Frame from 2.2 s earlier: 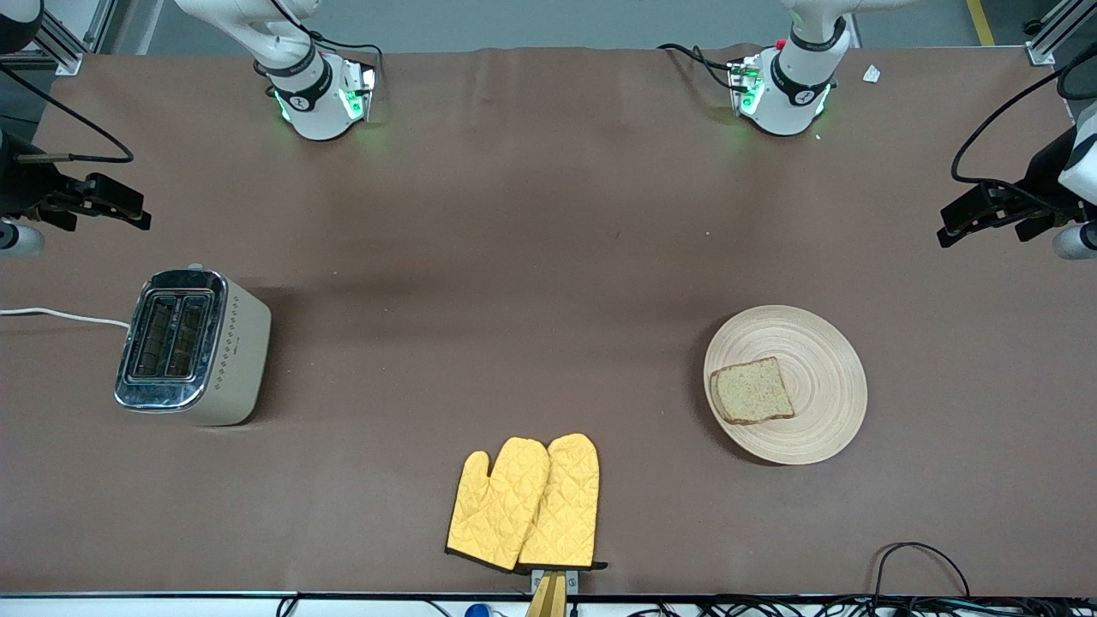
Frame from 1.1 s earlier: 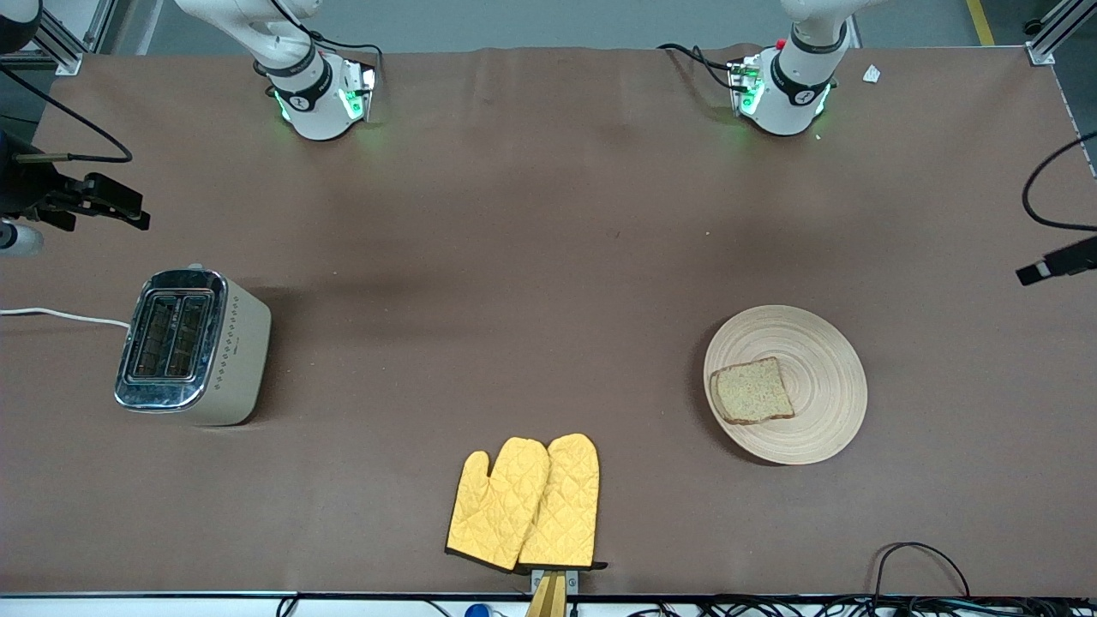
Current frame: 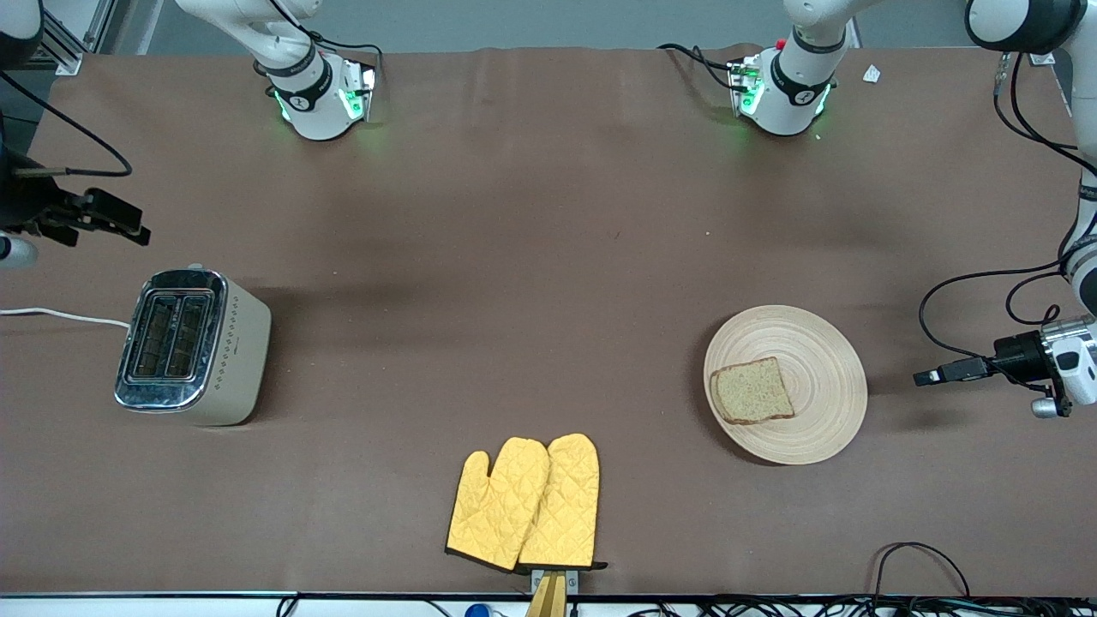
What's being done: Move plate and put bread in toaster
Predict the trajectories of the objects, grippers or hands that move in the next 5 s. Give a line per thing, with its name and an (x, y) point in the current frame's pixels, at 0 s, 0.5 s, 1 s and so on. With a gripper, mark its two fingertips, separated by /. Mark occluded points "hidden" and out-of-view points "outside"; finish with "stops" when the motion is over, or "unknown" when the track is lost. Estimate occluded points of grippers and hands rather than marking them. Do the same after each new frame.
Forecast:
round wooden plate: (785, 384) (785, 384) (785, 384) (785, 384) (785, 384) (784, 382) (765, 375) (730, 363) (656, 329) (604, 321) (571, 329)
slice of bread: (751, 391) (751, 391) (751, 391) (751, 391) (751, 391) (750, 386) (729, 375) (693, 361) (622, 322) (571, 316) (539, 324)
robot's left gripper: (917, 381)/(929, 380) (892, 383)/(900, 388) (879, 383)/(885, 389) (868, 379)/(872, 384) (859, 378)/(862, 383) (854, 379)/(855, 381) (846, 380)/(847, 382) (804, 372)/(804, 373) (723, 348)/(723, 349) (668, 340)/(669, 342) (633, 347)/(637, 350)
robot's right gripper: (82, 242)/(148, 241) (168, 284)/(221, 280) (242, 316)/(290, 315) (321, 329)/(363, 332) (335, 338)/(374, 343) (355, 336)/(395, 339) (354, 335)/(394, 339) (354, 335)/(394, 338) (355, 334)/(395, 337) (362, 332)/(403, 334) (422, 310)/(463, 316)

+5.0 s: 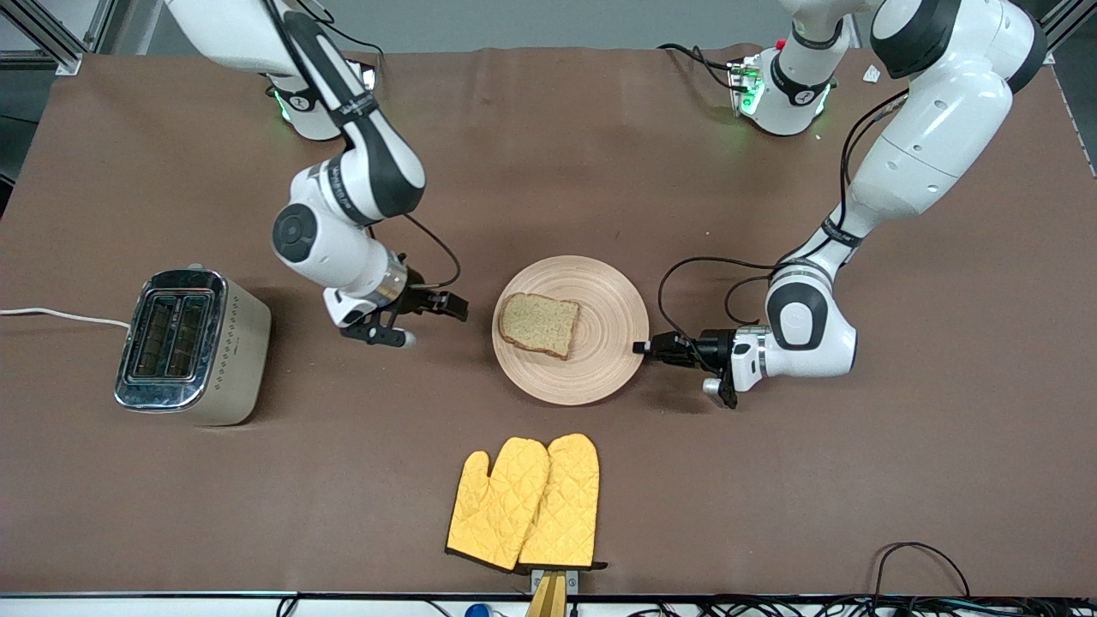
slice of bread: (538, 324) (538, 324) (538, 324) (538, 324) (538, 324) (538, 324) (539, 324) (541, 324) (537, 324) (513, 324) hidden
robot's left gripper: (633, 347)/(637, 351) (732, 392)/(746, 401) (838, 411)/(867, 421) (907, 351)/(958, 356) (971, 288)/(1039, 291) (1044, 257)/outside (1016, 242)/(1093, 237) (999, 214)/(1076, 208) (989, 215)/(1065, 210) (993, 222)/(1068, 215) (972, 220)/(1048, 215)
robot's right gripper: (423, 310)/(464, 316) (463, 294)/(500, 304) (482, 303)/(511, 313) (498, 306)/(522, 314) (495, 307)/(516, 314) (497, 307)/(515, 313) (499, 308)/(513, 313) (505, 306)/(513, 309) (509, 307)/(510, 307) (499, 303)/(500, 303) (417, 284)/(418, 284)

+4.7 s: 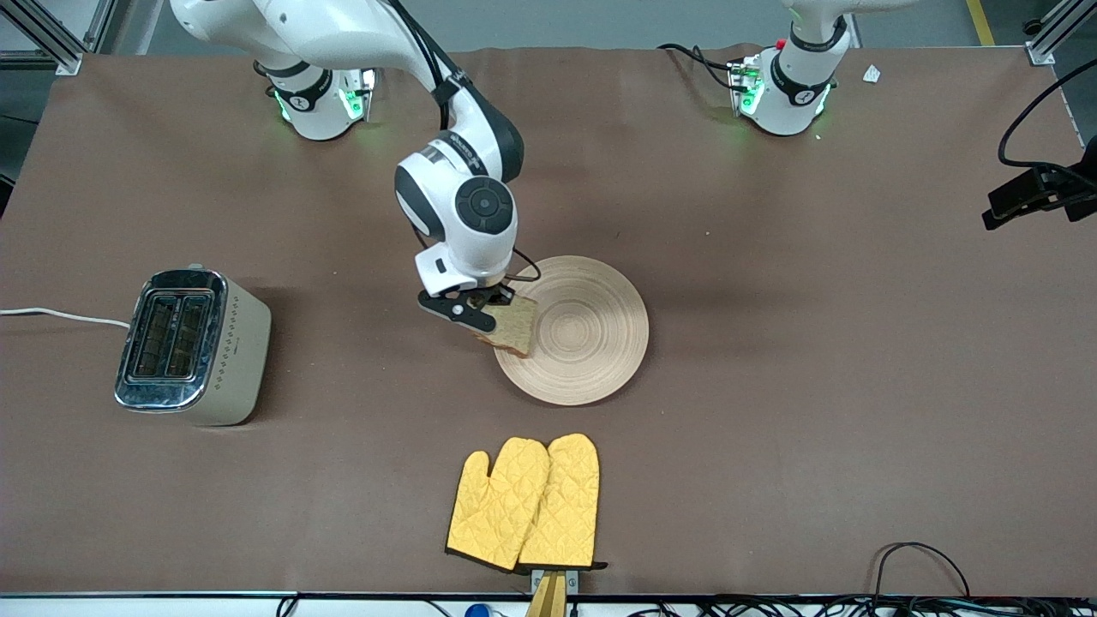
slice of bread: (506, 324) hidden hidden (231, 309) (160, 321) (150, 328) (141, 334) (137, 338) (140, 339) (144, 341) hidden
robot's left gripper: (990, 222)/(1065, 215) (970, 220)/(1046, 215) (956, 217)/(1030, 213) (942, 207)/(1016, 205) stops
robot's right gripper: (474, 300)/(475, 300) (386, 282)/(388, 282) (294, 282)/(295, 283) (223, 294)/(224, 295) (152, 300)/(154, 300) (126, 302)/(128, 303) (118, 312)/(120, 312) (123, 316)/(125, 316) (131, 317)/(132, 317) (131, 323)/(133, 324) (130, 327)/(134, 328)

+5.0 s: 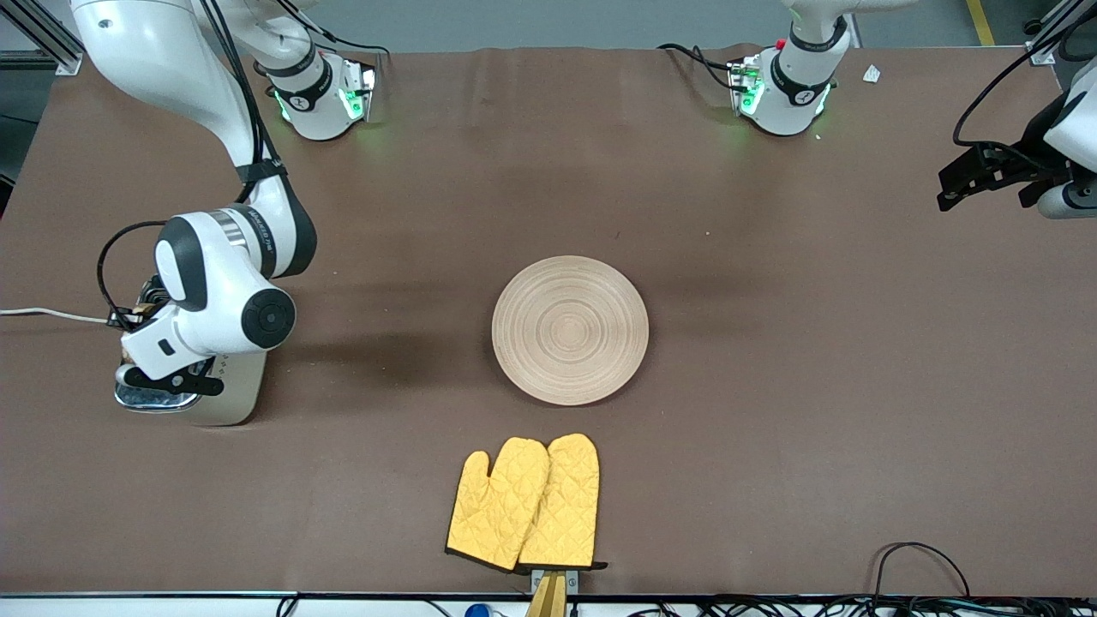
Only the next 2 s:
robot's right gripper: (131, 327)/(134, 328) (140, 321)/(172, 327) (104, 311)/(171, 327) (52, 244)/(111, 264) (69, 202)/(125, 217)

